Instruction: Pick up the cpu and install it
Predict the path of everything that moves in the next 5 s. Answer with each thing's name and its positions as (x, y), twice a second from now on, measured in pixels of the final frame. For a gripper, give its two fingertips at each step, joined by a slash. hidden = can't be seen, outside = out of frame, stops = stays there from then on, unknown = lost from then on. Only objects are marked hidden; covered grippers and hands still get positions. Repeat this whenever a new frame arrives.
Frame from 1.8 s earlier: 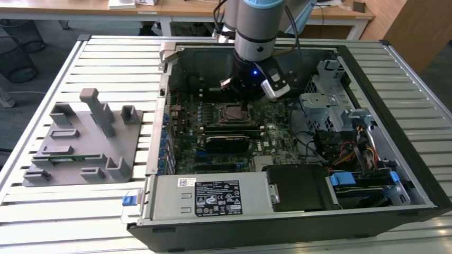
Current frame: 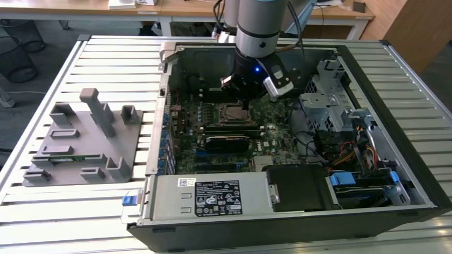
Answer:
gripper: (244, 111)/(244, 111) (244, 113)/(244, 113) (244, 115)/(244, 115) (245, 116)/(244, 116) (245, 118)/(245, 118) (245, 119)/(245, 119) (245, 119)/(245, 119) (243, 119)/(243, 119) (240, 121)/(240, 121) stops

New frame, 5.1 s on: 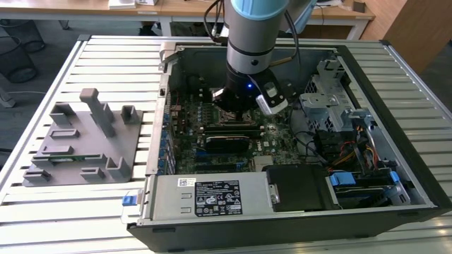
gripper: (237, 122)/(237, 122) (233, 123)/(233, 123) (233, 125)/(232, 125) (230, 126)/(230, 126) (230, 126)/(229, 126) (229, 126)/(229, 126) (229, 126)/(228, 126) (228, 126)/(228, 126) (228, 127)/(228, 127) stops

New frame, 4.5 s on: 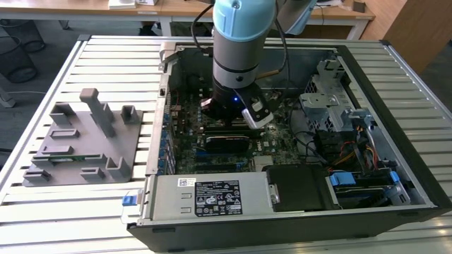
gripper: (227, 128)/(227, 128) (225, 128)/(225, 128) (222, 128)/(222, 128) (220, 128)/(220, 128) (219, 129)/(219, 129) stops

